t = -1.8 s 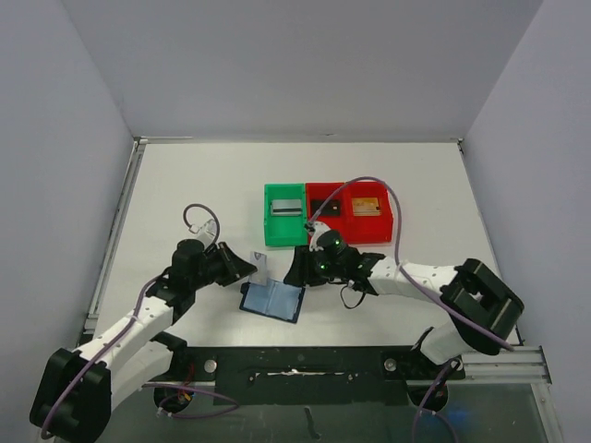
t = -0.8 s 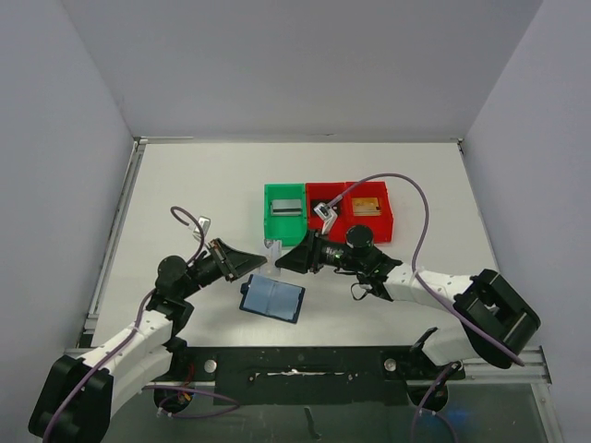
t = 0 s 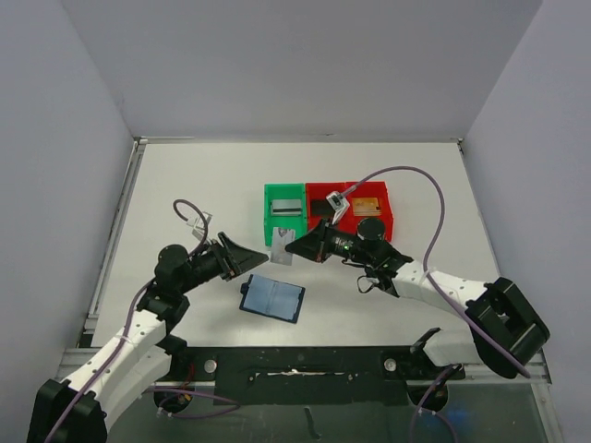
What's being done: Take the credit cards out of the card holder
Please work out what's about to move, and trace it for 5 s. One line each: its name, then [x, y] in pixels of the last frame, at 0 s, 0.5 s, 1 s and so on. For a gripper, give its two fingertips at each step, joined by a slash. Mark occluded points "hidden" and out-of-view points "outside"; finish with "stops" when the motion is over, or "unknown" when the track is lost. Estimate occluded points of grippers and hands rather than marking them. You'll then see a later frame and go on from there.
first silver credit card: [283, 246] [295, 205] hidden hidden hidden hidden [285, 209] stops
robot's left gripper: [261, 260]/[267, 256] [219, 245]/[239, 239] [211, 246]/[231, 239] [215, 255]/[235, 248] [216, 255]/[235, 248] [219, 258]/[237, 251] [225, 265]/[243, 258] [226, 268]/[243, 260] [225, 268]/[243, 259] [225, 267]/[243, 259] [231, 275]/[248, 266]
robot's right gripper: [286, 247]/[286, 247] [297, 210]/[297, 210] [285, 201]/[285, 201] [285, 200]/[285, 200] [284, 208]/[286, 200] [283, 209]/[286, 198] [276, 188]/[279, 186] [279, 225]/[281, 225] [277, 218]/[280, 218] [282, 214]/[285, 213] [279, 212]/[285, 212]

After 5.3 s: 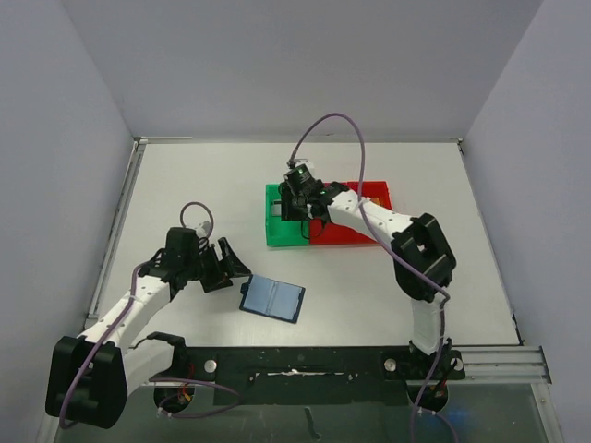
blue card holder: [272, 298] [272, 298] [272, 298] [272, 298] [270, 297] [266, 296] [262, 296] [257, 297] [258, 298] [265, 295] [271, 293]
robot's left gripper: [235, 282]/[251, 272] [252, 290]/[260, 285] [260, 296]/[261, 295] [254, 298]/[261, 295] [253, 300]/[258, 297] [257, 302]/[261, 300] [257, 301]/[260, 300] [254, 299]/[257, 298] [234, 292]/[252, 285] [242, 299]/[252, 294] [250, 299]/[254, 297]
robot's right gripper: [283, 216]/[292, 215] [287, 261]/[298, 262] [293, 293]/[300, 294] [290, 297]/[295, 298] [291, 299]/[295, 300] [282, 289]/[284, 290] [272, 285]/[276, 285] [269, 286]/[269, 286] [275, 290]/[282, 290] [274, 291]/[284, 291] [279, 288]/[289, 288]

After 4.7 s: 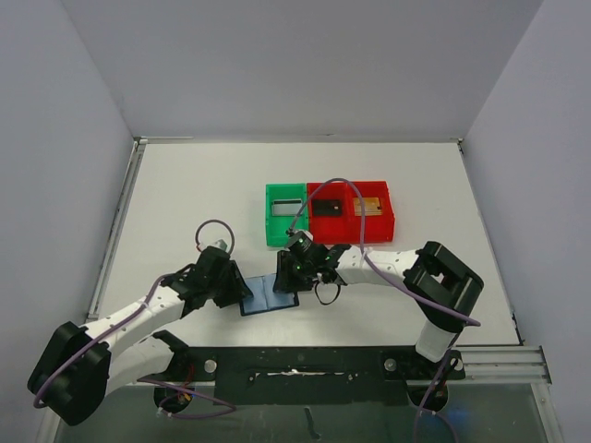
blue card holder: [268, 294] [273, 293] [276, 292] [278, 291] [278, 291] [278, 291] [277, 291] [274, 292] [276, 291] [280, 290] [283, 290]
robot's left gripper: [245, 298]/[253, 295] [251, 299]/[254, 298] [257, 298]/[258, 298] [257, 298]/[258, 298] [257, 298]/[258, 298] [257, 298]/[258, 298] [256, 298]/[257, 298] [247, 297]/[249, 296] [242, 295]/[254, 289] [249, 299]/[259, 294] [254, 299]/[258, 297]
robot's right gripper: [275, 290]/[284, 290] [279, 288]/[290, 288] [262, 286]/[271, 286] [264, 277]/[276, 276] [284, 286]/[298, 284] [278, 288]/[286, 286] [252, 292]/[261, 290] [251, 292]/[261, 290] [279, 277]/[293, 277] [282, 287]/[296, 286] [284, 286]/[299, 284]

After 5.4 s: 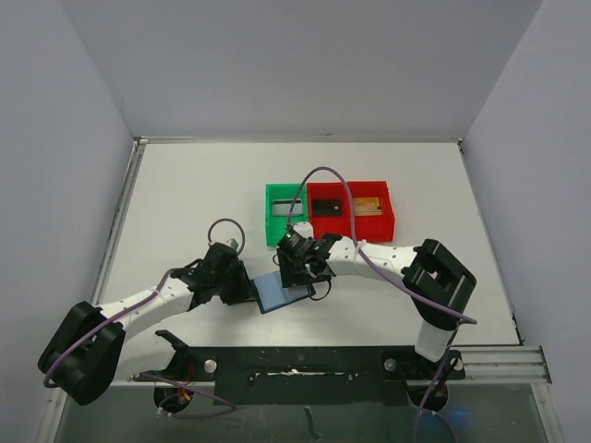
second silver credit card: [295, 286] [295, 286] [293, 285] [284, 286] [277, 289] [278, 288] [280, 288] [282, 288] [284, 288] [289, 289] [296, 287]
robot's left gripper: [254, 299]/[258, 297] [255, 298]/[259, 297] [255, 298]/[259, 297] [254, 298]/[258, 297] [242, 292]/[250, 289] [257, 285]/[264, 282] [263, 300]/[268, 298] [263, 299]/[266, 299] [264, 299]/[266, 298] [265, 298]/[267, 297] [261, 293]/[269, 292]
robot's right gripper: [288, 285]/[306, 282] [288, 288]/[303, 285] [288, 287]/[301, 284] [270, 284]/[283, 280] [261, 288]/[272, 286] [275, 282]/[282, 282] [279, 289]/[288, 290] [281, 291]/[285, 292] [286, 291]/[286, 291] [295, 291]/[295, 291] [305, 287]/[305, 287]

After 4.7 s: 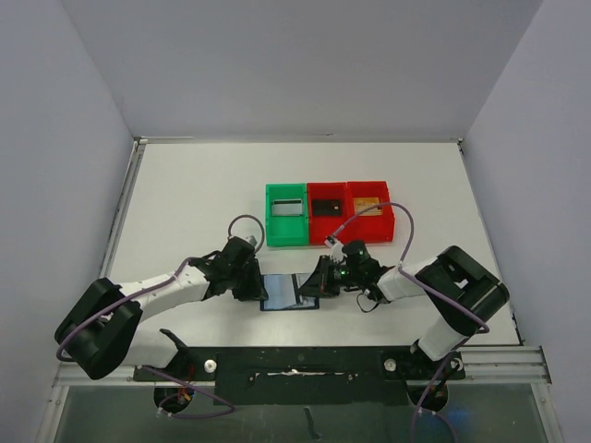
second silver credit card: [292, 289] [297, 286] [295, 286] [293, 286] [293, 282] [295, 272] [297, 262] [309, 259] [307, 246] hidden hidden
robot's left gripper: [266, 297]/[267, 297] [259, 287]/[270, 285] [285, 282]/[287, 281] [285, 293]/[285, 293] [285, 292]/[286, 292] [270, 269]/[285, 267] [241, 262]/[261, 257] [228, 259]/[250, 257] [223, 256]/[246, 256] [218, 255]/[242, 253] [215, 254]/[240, 252]
robot's right gripper: [299, 292]/[299, 292] [306, 289]/[306, 289] [303, 289]/[303, 289] [297, 288]/[299, 289] [296, 282]/[296, 282] [303, 272]/[303, 272] [301, 261]/[301, 261] [316, 261]/[316, 261] [312, 248]/[312, 248] [295, 224]/[295, 224] [288, 205]/[288, 205]

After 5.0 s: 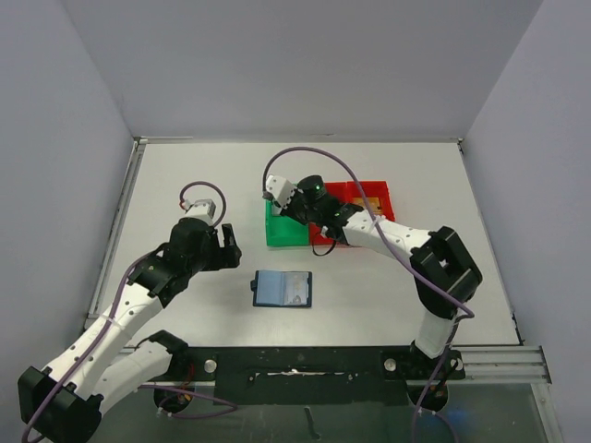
robot's left gripper: [215, 254]/[240, 252] [215, 254]/[240, 252] [216, 254]/[240, 253] [217, 255]/[241, 254] [219, 256]/[243, 255] [220, 258]/[245, 257] [230, 261]/[253, 260] [255, 271]/[272, 267] [267, 276]/[279, 272] [274, 288]/[287, 285] [279, 291]/[284, 289]
robot's right gripper: [288, 205]/[288, 205] [287, 199]/[287, 199] [286, 202]/[288, 196] [285, 206]/[287, 196] [286, 207]/[289, 197] [284, 207]/[288, 196] [296, 191]/[311, 187] [292, 269]/[305, 270] [294, 277]/[302, 278] [295, 285]/[301, 286] [290, 284]/[296, 286]

